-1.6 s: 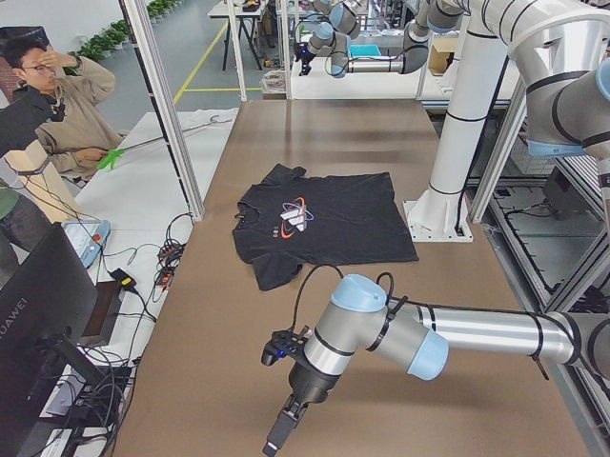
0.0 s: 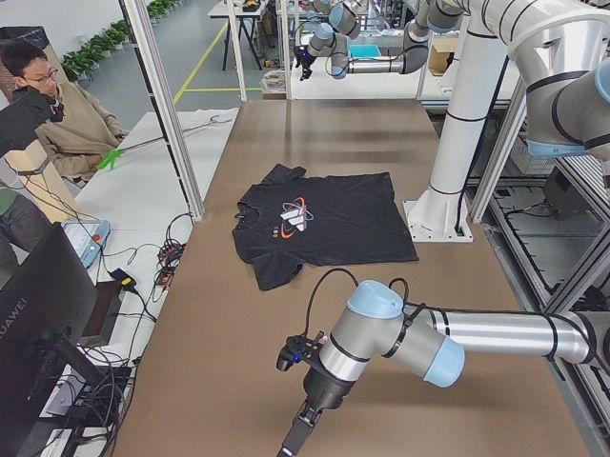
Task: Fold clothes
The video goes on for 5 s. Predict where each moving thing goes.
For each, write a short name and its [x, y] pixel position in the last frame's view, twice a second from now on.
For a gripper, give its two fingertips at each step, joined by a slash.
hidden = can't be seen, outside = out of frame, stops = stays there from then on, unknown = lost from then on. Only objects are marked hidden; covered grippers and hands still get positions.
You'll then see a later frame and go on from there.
right gripper: [300, 80]/[305, 80] [296, 105]/[300, 105] [291, 129]/[295, 129] [284, 151]/[287, 151] [280, 160]/[283, 160] [279, 163]/[281, 163] [278, 164]/[280, 164] [283, 163]/[286, 163] [290, 162]/[292, 162] [290, 168]/[293, 168] [284, 182]/[287, 182]

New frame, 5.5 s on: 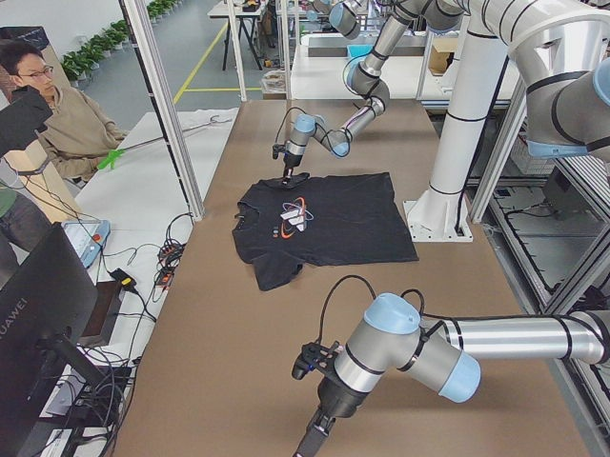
left gripper: outside outside [254, 397]/[260, 400] [253, 356]/[260, 359] [252, 314]/[260, 317] [253, 292]/[259, 295] [255, 288]/[259, 290] [261, 272]/[265, 274] [269, 252]/[273, 254] [277, 232]/[281, 233] [289, 224]/[294, 226]
right gripper: [284, 184]/[287, 184] [283, 187]/[286, 187] [284, 188]/[287, 188] [286, 186]/[289, 186] [288, 184]/[291, 185] [289, 183]/[293, 184] [289, 183]/[293, 184] [290, 182]/[293, 183] [291, 180]/[295, 181] [293, 179]/[297, 180] [298, 178]/[301, 179]

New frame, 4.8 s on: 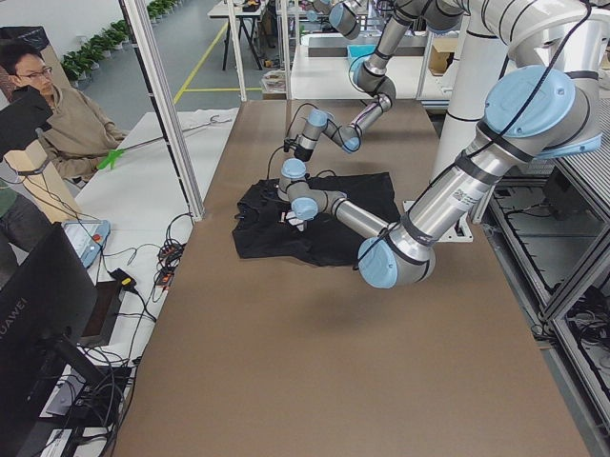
left gripper: [281, 221]/[285, 222] [300, 229]/[305, 231] [342, 239]/[348, 234] [352, 240]/[359, 234] [357, 239]/[363, 234] [361, 239]/[368, 234] [361, 240]/[368, 235] [370, 245]/[377, 240] [401, 257]/[406, 251] [419, 262]/[423, 256] [418, 258]/[421, 254]
right gripper: [294, 178]/[297, 179] [304, 177]/[308, 178] [342, 181]/[346, 182] [360, 179]/[364, 180] [374, 176]/[378, 177] [388, 173]/[392, 173] [388, 173]/[391, 173] [389, 173]/[391, 173] [391, 171]/[393, 171] stops

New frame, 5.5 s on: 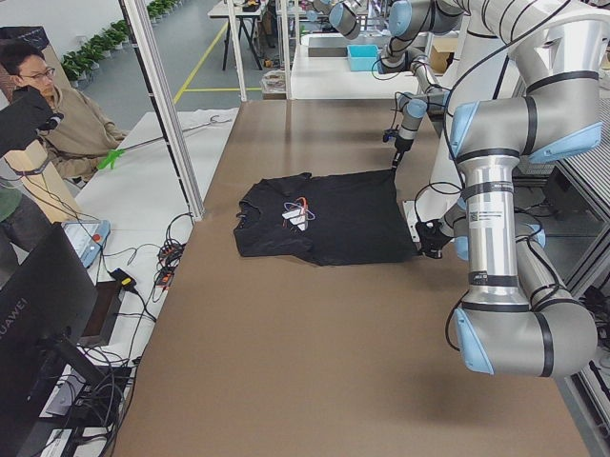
black printed T-shirt: [324, 219] [330, 219] [326, 218] [314, 217] [299, 216] [290, 215] [287, 214] [284, 212] stops
left gripper: [417, 253]/[419, 252] [414, 253]/[416, 252] [393, 232]/[395, 231] [363, 226]/[365, 226] [331, 224]/[333, 223] [304, 226]/[306, 225] [283, 234]/[285, 233] [262, 242]/[264, 241] [253, 252]/[256, 247] [249, 259]/[252, 250] [249, 258]/[252, 249]
right gripper: [393, 169]/[395, 169] [398, 162]/[400, 162] [391, 153]/[393, 153] [361, 148]/[363, 148] [327, 144]/[329, 144] [302, 145]/[304, 145] [288, 151]/[289, 151] [273, 157]/[275, 157] [263, 157]/[266, 155] [268, 160]/[272, 156] [290, 166]/[295, 165]

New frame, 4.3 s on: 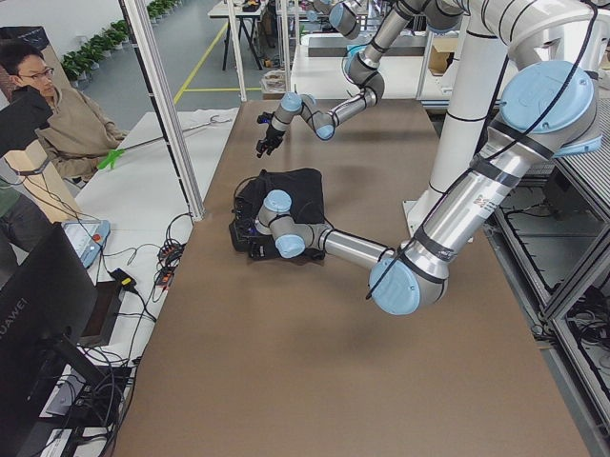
black printed T-shirt: [280, 212] [280, 212] [280, 212] [281, 212] [282, 211] [303, 209] [325, 206] [340, 205] stops
left gripper: [250, 259]/[253, 250] [249, 258]/[252, 250] [248, 258]/[252, 249] [248, 257]/[252, 248] [248, 257]/[252, 248] [248, 252]/[252, 244] [249, 247]/[253, 240] [262, 244]/[267, 237] [302, 244]/[308, 238] [314, 246]/[319, 242] [322, 248]/[326, 246]
right gripper: [258, 157]/[262, 152] [281, 164]/[286, 161] [304, 170]/[309, 170] [319, 173]/[324, 174] [322, 170]/[325, 170] [350, 165]/[354, 166] [379, 160]/[384, 162] [394, 158]/[400, 159] [378, 161]/[386, 156] [373, 162]/[381, 156] [370, 163]/[377, 156]

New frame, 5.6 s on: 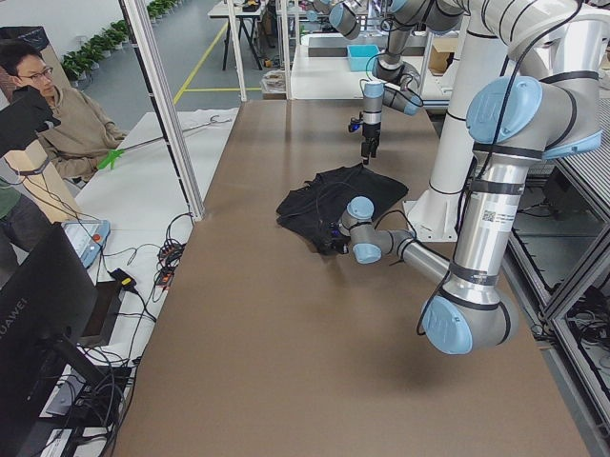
black printed T-shirt: [340, 205] [329, 209] [318, 214] [308, 216] [297, 219] stops
left gripper: [332, 251]/[335, 250] [296, 243]/[299, 242] [262, 235]/[265, 234] [250, 224]/[253, 220] [238, 212]/[241, 206] [249, 225]/[251, 218] [256, 232]/[259, 224] [259, 231]/[262, 223] [261, 230]/[264, 222] [262, 233]/[265, 225] [263, 235]/[266, 227]
right gripper: [365, 164]/[373, 157] [364, 163]/[372, 157] [363, 163]/[370, 156] [359, 163]/[367, 157] [355, 163]/[363, 157] [356, 175]/[363, 169] [356, 186]/[363, 180] [356, 193]/[363, 189] [357, 199]/[364, 196] [358, 192]/[363, 190] [359, 187]/[362, 186]

